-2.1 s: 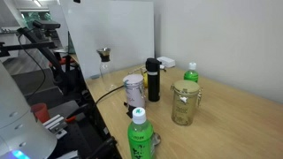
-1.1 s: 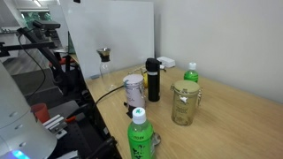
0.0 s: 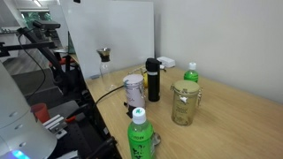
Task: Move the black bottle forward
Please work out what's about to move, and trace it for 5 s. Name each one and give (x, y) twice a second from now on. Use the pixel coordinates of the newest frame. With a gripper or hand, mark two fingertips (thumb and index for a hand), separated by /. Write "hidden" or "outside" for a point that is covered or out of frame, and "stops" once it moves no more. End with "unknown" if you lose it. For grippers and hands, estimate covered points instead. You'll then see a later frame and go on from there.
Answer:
gripper: outside/(78, 2) outside/(81, 4) (107, 15)/(98, 19) (126, 34)/(119, 35) (126, 34)/(119, 35) (135, 34)/(129, 34) (141, 43)/(139, 43) (140, 45)/(140, 44) (140, 48)/(141, 47) (144, 56)/(146, 53) (146, 58)/(150, 54)

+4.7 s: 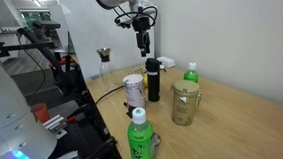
gripper: (145, 57)/(148, 53) (145, 59)/(150, 56) (142, 63)/(150, 60) (141, 63)/(150, 59) (143, 63)/(152, 60) (145, 70)/(155, 66) (146, 73)/(155, 69) (148, 71)/(156, 68) stops

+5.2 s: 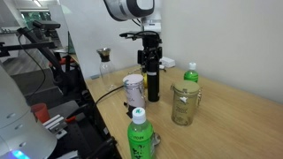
black bottle: (153, 80) (152, 80) (151, 80) (152, 78) (153, 78) (152, 79) (152, 79) (153, 76) (155, 67) (157, 61) (162, 59)
gripper: (145, 72)/(156, 68) (147, 72)/(155, 68) (146, 71)/(154, 68) (148, 66)/(155, 63) (146, 69)/(155, 64) (145, 72)/(155, 68) (148, 71)/(156, 67) (149, 69)/(156, 65) (150, 59)/(158, 55) (151, 55)/(158, 50) (157, 47)/(162, 43)

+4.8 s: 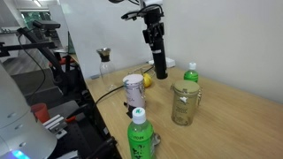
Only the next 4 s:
black bottle: (159, 58) (166, 60) (173, 63) (176, 66) (181, 67) stops
human hand: outside outside (17, 84)/(22, 86) (20, 87)/(28, 86) (21, 87)/(29, 86) outside outside outside outside
gripper: (154, 50)/(160, 45) (160, 49)/(164, 45) (172, 55)/(173, 51) (177, 58)/(176, 55) (180, 58)/(178, 55) (182, 57)/(179, 53) (170, 48)/(169, 44) (141, 47)/(143, 42) (140, 47)/(143, 43)

